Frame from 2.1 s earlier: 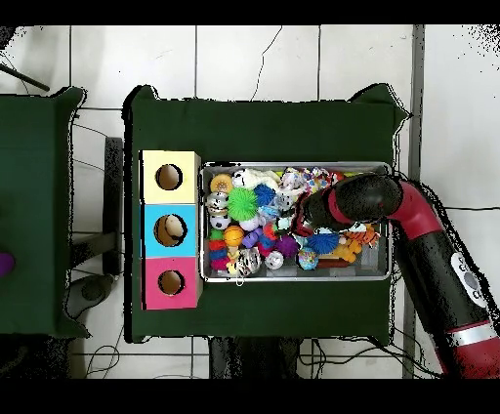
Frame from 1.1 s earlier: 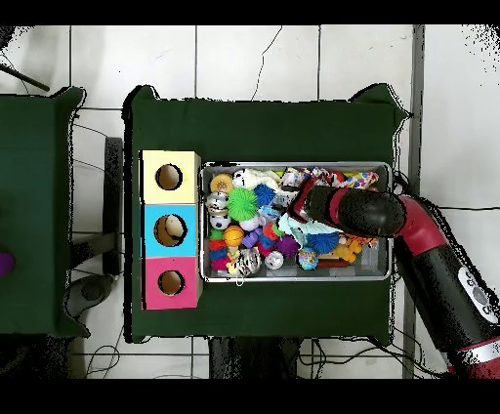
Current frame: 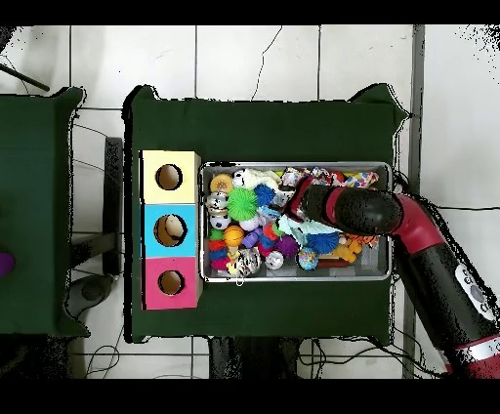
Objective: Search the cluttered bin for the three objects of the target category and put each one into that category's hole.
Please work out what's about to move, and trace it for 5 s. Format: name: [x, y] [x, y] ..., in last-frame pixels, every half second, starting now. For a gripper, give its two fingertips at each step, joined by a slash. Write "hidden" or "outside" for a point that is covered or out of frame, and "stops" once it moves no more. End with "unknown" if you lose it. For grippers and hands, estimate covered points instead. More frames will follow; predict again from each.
gripper: [274, 201]/[281, 187] [272, 202]/[279, 189] [271, 202]/[278, 189] [271, 202]/[278, 188] [269, 201]/[276, 187] [268, 199]/[275, 186] [265, 201]/[271, 188] [263, 203]/[270, 191] [270, 201]/[277, 189] [275, 202]/[281, 189] [275, 202]/[282, 189]

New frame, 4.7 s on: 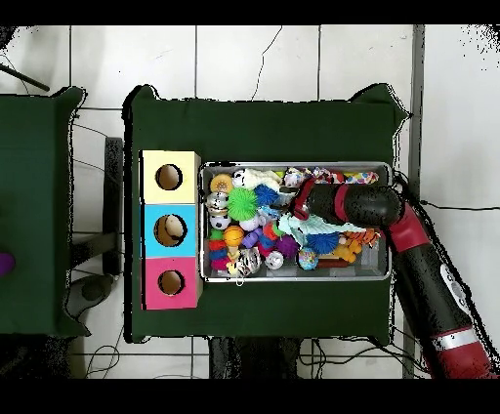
gripper: [275, 202]/[281, 189] [276, 201]/[282, 189] [278, 198]/[285, 187] [283, 198]/[289, 186] [286, 197]/[291, 187] [290, 192]/[290, 192] [292, 192]/[292, 192] [300, 197]/[300, 197] [308, 199]/[308, 199] [304, 201]/[304, 201] [301, 207]/[301, 207]

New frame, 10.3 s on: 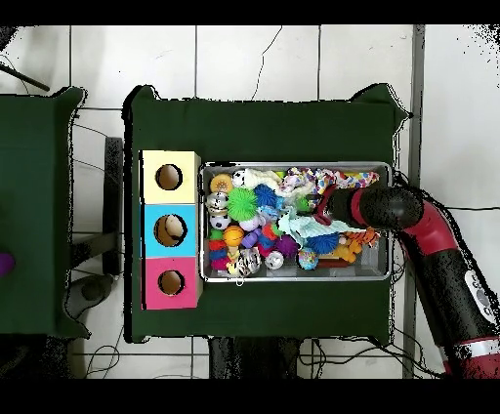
crumpled blue and white paper ball: [287, 204] [287, 204] [287, 204] [286, 203] [285, 202] [282, 201] [279, 199] stops
gripper: [301, 209]/[308, 197] [301, 208]/[307, 196] [302, 206]/[308, 194] [297, 202]/[303, 190] [297, 203]/[304, 190] [296, 200]/[302, 187] [284, 194]/[290, 181] [280, 190]/[286, 176] [283, 190]/[289, 176] [284, 188]/[287, 181] [286, 186]/[288, 182]

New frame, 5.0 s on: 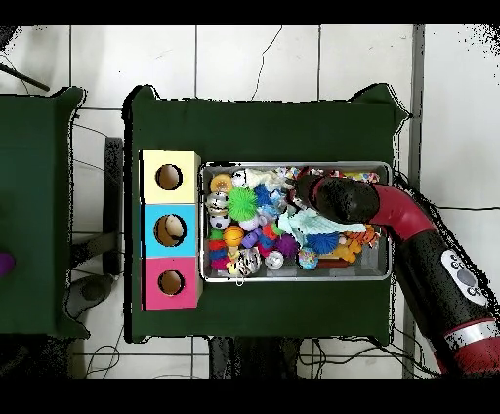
crumpled blue and white paper ball: [278, 198] [283, 197] [291, 195] [293, 199] [285, 210] [272, 215] [263, 218] [258, 218] [244, 218] hidden hidden
gripper: [286, 185]/[288, 182] [291, 185]/[291, 185] [303, 184]/[303, 184] [306, 187]/[306, 187] [299, 197]/[299, 197] [281, 207]/[281, 207] [274, 212]/[274, 212] [268, 210]/[268, 210] [249, 210]/[249, 210] [234, 207]/[234, 207] [241, 205]/[241, 205]

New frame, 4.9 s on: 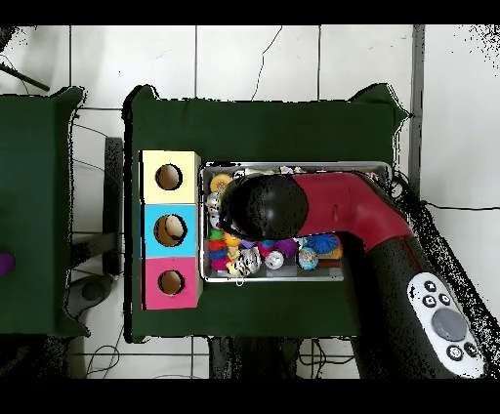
gripper: [239, 206]/[239, 206] [239, 199]/[239, 199] [224, 191]/[224, 191] [217, 190]/[217, 190] [222, 189]/[222, 189] [211, 191]/[211, 191] [206, 189]/[206, 189] [216, 186]/[216, 186] [213, 190]/[213, 190] [206, 190]/[206, 190] [207, 187]/[207, 187]

